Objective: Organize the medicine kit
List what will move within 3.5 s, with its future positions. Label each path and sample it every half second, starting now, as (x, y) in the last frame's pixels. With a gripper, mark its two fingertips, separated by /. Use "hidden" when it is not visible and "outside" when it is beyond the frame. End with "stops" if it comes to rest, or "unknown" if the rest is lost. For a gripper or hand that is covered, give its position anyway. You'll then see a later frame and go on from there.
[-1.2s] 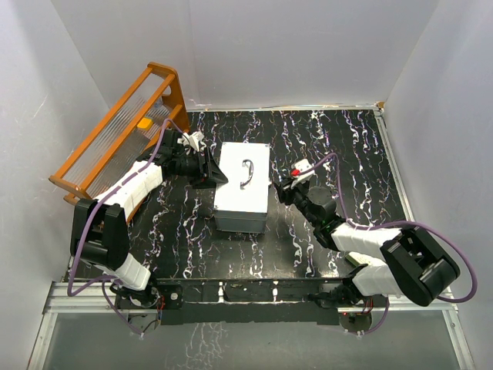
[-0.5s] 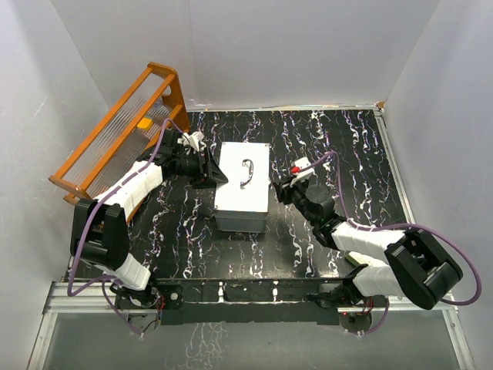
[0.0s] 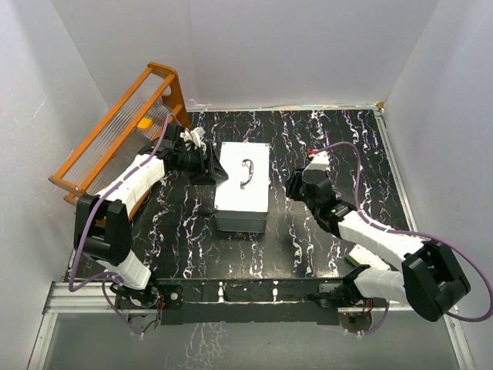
robot's left gripper: (215, 182)/(227, 176) (218, 179)/(227, 174) (219, 179)/(227, 175) (218, 179)/(226, 175) (211, 175)/(223, 170) (178, 155)/(203, 153) (145, 156)/(175, 156) (134, 164)/(165, 163)
robot's right gripper: (287, 182)/(295, 182) (279, 189)/(281, 189) (273, 187)/(275, 187) (269, 184)/(270, 185) (283, 177)/(287, 178) (310, 169)/(330, 174) (341, 158)/(373, 166) (376, 164)/(409, 177)

